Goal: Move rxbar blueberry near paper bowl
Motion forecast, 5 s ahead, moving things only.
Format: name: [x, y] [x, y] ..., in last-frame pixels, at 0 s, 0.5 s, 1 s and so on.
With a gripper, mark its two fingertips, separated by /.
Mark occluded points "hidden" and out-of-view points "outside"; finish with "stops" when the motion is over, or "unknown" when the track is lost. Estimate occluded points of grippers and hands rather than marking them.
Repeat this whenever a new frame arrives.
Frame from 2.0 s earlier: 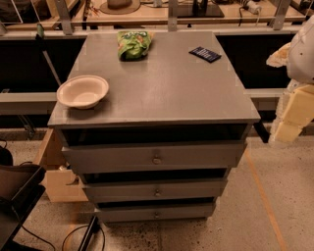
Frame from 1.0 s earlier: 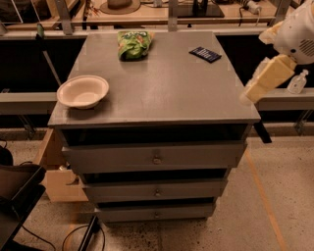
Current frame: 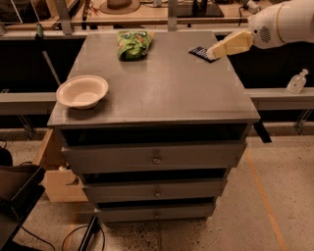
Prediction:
robot gripper with yellow fingers: [209, 56]/[208, 52] [206, 54]/[205, 50] [197, 50]/[198, 46] [198, 48]/[199, 45] [199, 53]/[200, 50] [195, 59]/[197, 55] [193, 57]/[196, 53] [197, 54]/[199, 50] [196, 55]/[199, 51] [192, 58]/[197, 53] [189, 61]/[194, 55]

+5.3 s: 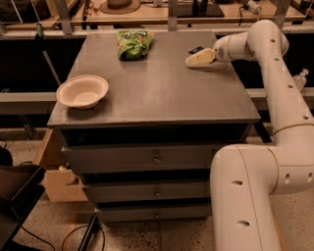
robot gripper with yellow fingers: [187, 62]/[193, 57] [187, 63]/[193, 58] [187, 64]/[193, 58] [187, 64]/[195, 58] [189, 63]/[198, 56] [194, 60]/[201, 53] [198, 59]/[204, 51] stops

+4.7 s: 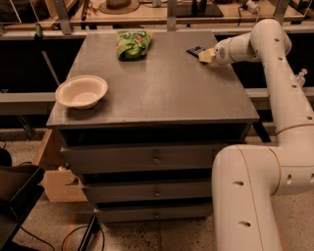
robot gripper with yellow fingers: [200, 58]/[205, 51] [200, 58]/[205, 51] [200, 58]/[205, 51] [200, 58]/[205, 51] [198, 59]/[204, 51] [195, 60]/[202, 52] [193, 60]/[201, 53] [184, 64]/[190, 58] [184, 68]/[189, 62] [185, 66]/[191, 60] [185, 65]/[193, 58]

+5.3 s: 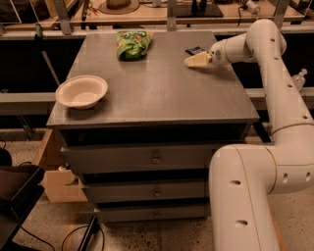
robot gripper with yellow fingers: [185, 64]/[194, 57] [189, 62]/[196, 55] [192, 60]/[198, 54] [194, 59]/[200, 52] [194, 59]/[200, 52] [194, 59]/[200, 52] [194, 59]/[199, 52] [193, 59]/[199, 52] [191, 60]/[197, 53] [184, 64]/[191, 58] [181, 66]/[186, 61]

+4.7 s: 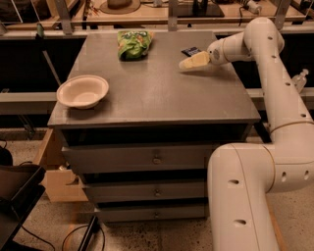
robot gripper with yellow fingers: [180, 66]/[186, 61] [182, 64]/[187, 59] [186, 56]/[188, 52] [184, 52]/[187, 48] [184, 53]/[187, 49] [182, 53]/[185, 50] [180, 56]/[184, 52] [179, 59]/[184, 55] [179, 60]/[184, 55] [182, 58]/[187, 52] [185, 56]/[190, 50]

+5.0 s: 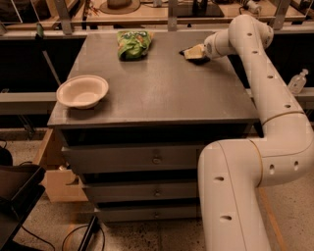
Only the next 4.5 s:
dark blue rxbar blueberry: [195, 54] [195, 54] [195, 54] [193, 44] [185, 17] [178, 2] [177, 0] [177, 9] [178, 34] [171, 36]
robot gripper with yellow fingers: [185, 56]/[190, 50] [185, 56]/[190, 50] [185, 56]/[190, 50] [183, 45]/[187, 38] [173, 21]/[176, 13] [165, 7]/[168, 0] outside outside [165, 39]/[168, 32] [159, 41]/[162, 33]

